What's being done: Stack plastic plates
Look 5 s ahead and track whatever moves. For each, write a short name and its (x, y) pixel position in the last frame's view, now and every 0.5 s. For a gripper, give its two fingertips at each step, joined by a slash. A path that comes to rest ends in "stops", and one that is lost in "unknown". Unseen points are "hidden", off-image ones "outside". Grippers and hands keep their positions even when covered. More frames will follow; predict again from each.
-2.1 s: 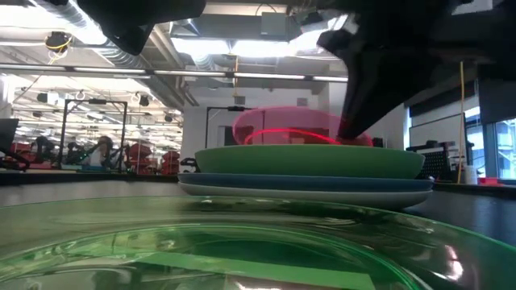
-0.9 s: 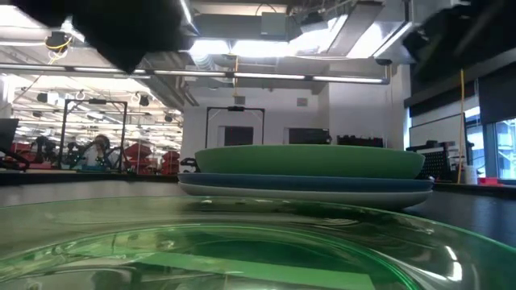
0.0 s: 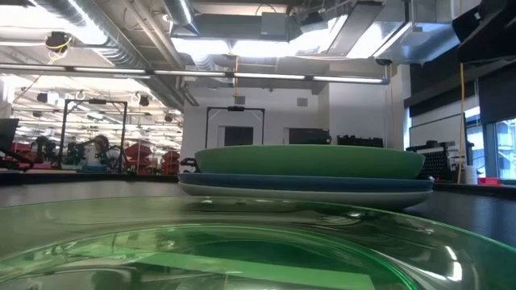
translucent pink plate: hidden hidden hidden hidden (16, 166) (105, 85) (214, 68) (267, 86) (285, 106) (292, 137) hidden
left gripper: outside outside outside outside outside outside (185, 39)/(191, 35) (228, 65)/(234, 60) (255, 91)/(261, 87) (261, 134)/(267, 130) (257, 109)/(265, 104)
right gripper: (459, 53)/(463, 61) (455, 56)/(460, 65) (454, 57)/(460, 66) (453, 57)/(459, 66) (450, 56)/(458, 66) (447, 60)/(453, 68) (445, 60)/(451, 68) (446, 70)/(452, 78) (447, 76)/(453, 83) stops

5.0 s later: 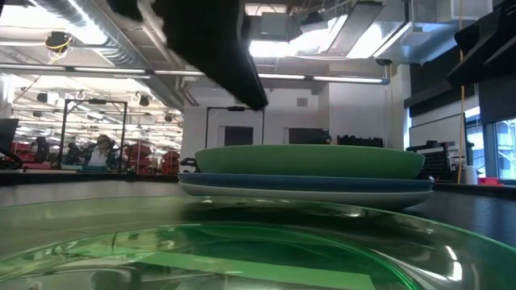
translucent green plate: (238, 250) (238, 250) (238, 250) (238, 250) (238, 250) (238, 250) (231, 247) (200, 203) (147, 101) (240, 118) (258, 20)
left gripper: (257, 109)/(265, 104) outside outside outside outside outside outside outside outside (201, 57)/(208, 51) outside
right gripper: (447, 77)/(453, 85) (447, 78)/(454, 85) (447, 78)/(454, 85) (447, 78)/(454, 85) (447, 78)/(454, 85) (447, 78)/(454, 85) (446, 99)/(452, 107) stops

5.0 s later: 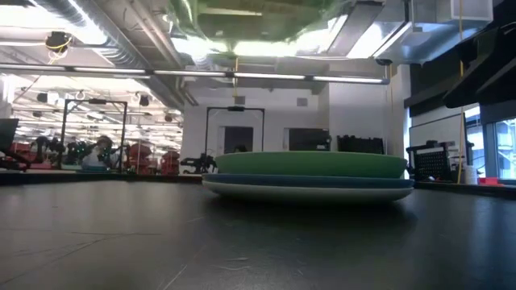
translucent green plate: (258, 20) (272, 113) (279, 145) hidden hidden hidden hidden hidden hidden hidden hidden
left gripper: outside (270, 94)/(275, 89) (280, 132)/(285, 128) (257, 105)/(261, 100) (218, 70)/(221, 65) (186, 62)/(188, 58) (159, 72)/(160, 68) (149, 72)/(151, 68) (140, 81)/(141, 77) stops
right gripper: (443, 99)/(450, 107) (443, 99)/(450, 107) (443, 99)/(450, 106) (435, 91)/(442, 98) (399, 63)/(404, 69) (398, 45)/(402, 51) (421, 34)/(423, 39) (410, 57)/(412, 62) (406, 67)/(407, 71) (406, 70)/(408, 75) (406, 71)/(408, 76)

